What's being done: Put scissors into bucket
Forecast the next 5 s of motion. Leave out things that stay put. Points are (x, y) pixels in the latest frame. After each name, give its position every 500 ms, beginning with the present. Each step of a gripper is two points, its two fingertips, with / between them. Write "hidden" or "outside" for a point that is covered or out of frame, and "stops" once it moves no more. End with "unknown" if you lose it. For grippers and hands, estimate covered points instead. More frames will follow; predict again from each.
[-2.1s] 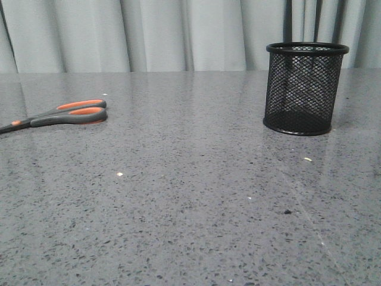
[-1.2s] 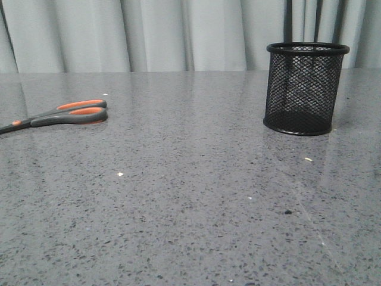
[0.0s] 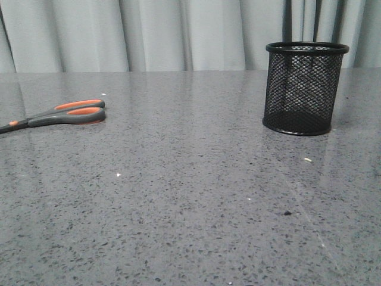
grey and orange scissors: (51, 117) (51, 117) (51, 117) (51, 117) (51, 117) (52, 117) (53, 117) (61, 34) hidden hidden hidden
robot's left gripper: outside outside (39, 104)/(43, 122) (64, 124)/(66, 140) (47, 141)/(50, 155) (52, 143)/(55, 157) (53, 149)/(55, 156) (65, 79)/(69, 86) outside outside outside

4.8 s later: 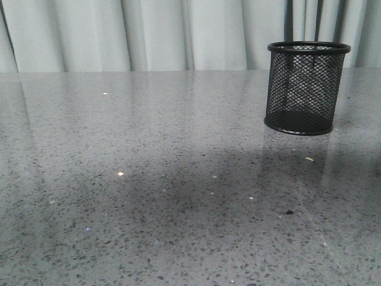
grey and orange scissors: hidden hidden hidden hidden (311, 20) (321, 42) (333, 50) stops
robot's right gripper: outside outside outside outside (374, 2)/(379, 2) outside outside stops

